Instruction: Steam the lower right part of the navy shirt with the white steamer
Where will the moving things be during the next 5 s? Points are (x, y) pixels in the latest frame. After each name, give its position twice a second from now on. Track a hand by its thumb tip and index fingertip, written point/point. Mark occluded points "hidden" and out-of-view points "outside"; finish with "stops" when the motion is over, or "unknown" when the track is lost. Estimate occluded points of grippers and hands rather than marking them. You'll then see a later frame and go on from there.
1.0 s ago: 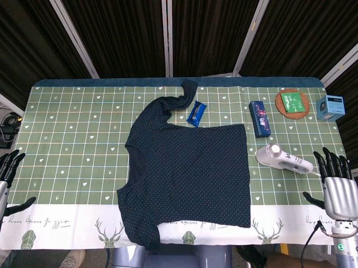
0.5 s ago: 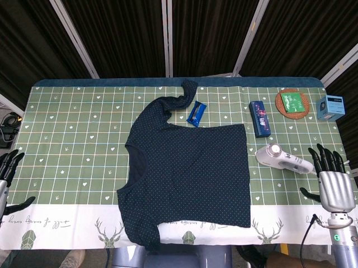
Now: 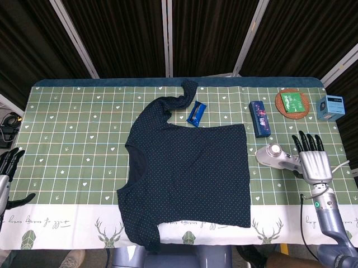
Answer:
white handheld steamer: (282, 159) (282, 159) (282, 158) (282, 157) (281, 155) (285, 147) (250, 155) (206, 186) (202, 195) (212, 193) (224, 190)
left robot hand: (35, 194)/(24, 151) (36, 193)/(26, 150) (36, 193)/(26, 150) (36, 193)/(27, 150) (37, 193)/(29, 151) (39, 194)/(30, 151) (38, 192)/(27, 150) (36, 192)/(26, 150) (37, 193)/(29, 150) (40, 193)/(32, 151) (41, 193)/(34, 151)
right robot hand: (294, 171)/(293, 136) (294, 168)/(293, 134) (292, 165)/(290, 132) (291, 162)/(290, 131) (289, 160)/(288, 142) (291, 153)/(290, 137) (258, 157)/(252, 142) (211, 180)/(203, 170) (206, 189)/(197, 179) (216, 187)/(208, 178) (228, 184)/(220, 176)

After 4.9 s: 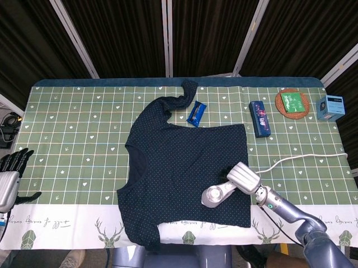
white handheld steamer: (224, 189) (221, 194) (211, 205) (227, 191) (234, 188) (232, 191) (222, 200) (227, 196) (241, 183) (255, 159) (279, 151)
right robot hand: (228, 183)/(220, 175) (225, 189)/(216, 180) (214, 198)/(206, 190) (231, 185)/(222, 177) (238, 183)/(230, 174) (236, 186)/(228, 177) (225, 194)/(217, 185) (231, 190)/(222, 181) (248, 179)/(238, 168) (266, 160)/(256, 146) (286, 155)/(280, 138)

